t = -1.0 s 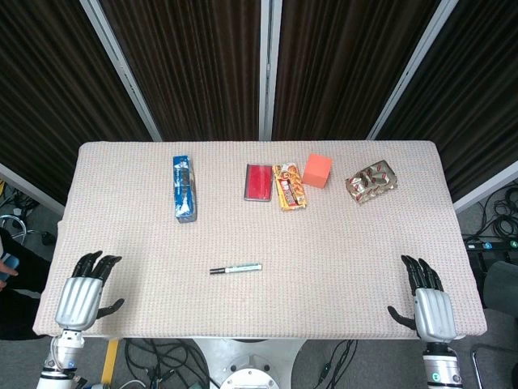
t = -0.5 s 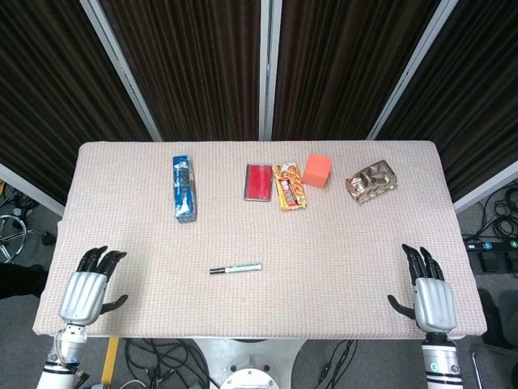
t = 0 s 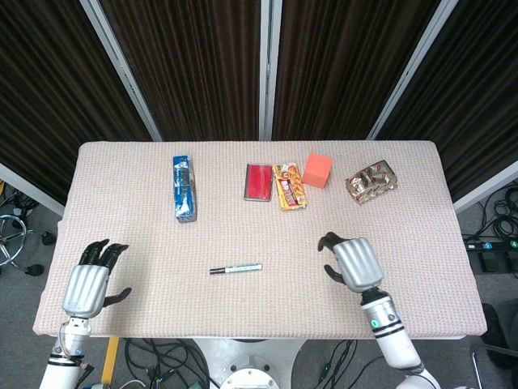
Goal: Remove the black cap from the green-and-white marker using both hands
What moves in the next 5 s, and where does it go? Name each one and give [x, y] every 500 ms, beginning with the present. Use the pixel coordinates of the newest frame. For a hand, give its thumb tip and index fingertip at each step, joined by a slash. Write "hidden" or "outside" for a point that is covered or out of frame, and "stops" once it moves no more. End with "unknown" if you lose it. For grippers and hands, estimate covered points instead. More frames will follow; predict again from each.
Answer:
green-and-white marker: [238, 268] [238, 268] [238, 268] [238, 268] [238, 268] [238, 268] [243, 265] [252, 234] [241, 212] [226, 202] [219, 200]
black marker cap: [217, 271] [217, 271] [217, 271] [217, 271] [217, 271] [217, 271] [222, 270] [230, 237] [218, 213] [202, 204] [195, 202]
left robot hand: [130, 289]/[128, 246] [130, 288]/[128, 245] [131, 288]/[129, 245] [129, 289]/[127, 246] [127, 293]/[125, 249] [129, 293]/[127, 250] [131, 292]/[130, 249] [137, 274]/[135, 233] [156, 235]/[151, 200] [176, 212]/[174, 183] [184, 209]/[183, 187]
right robot hand: [325, 266]/[319, 249] [277, 270]/[266, 253] [260, 269]/[251, 255] [250, 270]/[242, 256] [246, 269]/[238, 254] [247, 270]/[239, 255] [251, 264]/[244, 250] [262, 235]/[255, 217] [253, 213]/[245, 194] [236, 203]/[230, 184] [230, 200]/[223, 182]

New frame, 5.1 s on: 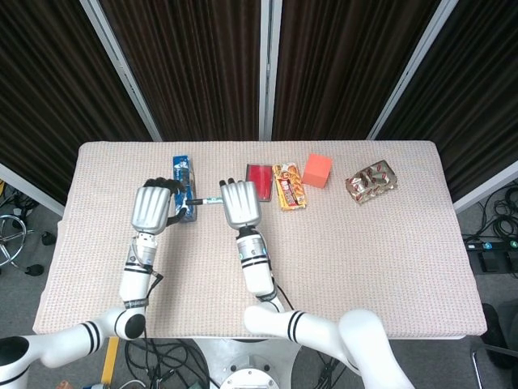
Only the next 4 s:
green-and-white marker: [218, 200] [218, 201] [217, 202] [216, 204] [216, 206] [236, 212] [271, 236] [274, 242] [274, 242]
black marker cap: [194, 202] [193, 203] [193, 205] [192, 207] [192, 211] [177, 213] [178, 245] [189, 254] [189, 254]
left robot hand: [185, 209]/[185, 189] [193, 209]/[191, 193] [193, 211]/[190, 200] [193, 212]/[191, 202] [193, 214]/[190, 205] [180, 216]/[176, 208] [178, 248]/[174, 236] [170, 259]/[166, 229] [117, 263]/[103, 228]
right robot hand: [229, 200]/[222, 182] [229, 200]/[221, 182] [229, 201]/[221, 183] [227, 203]/[219, 184] [227, 205]/[219, 186] [248, 212]/[241, 194] [285, 238]/[279, 216] [300, 255]/[294, 217] [340, 266]/[342, 219]

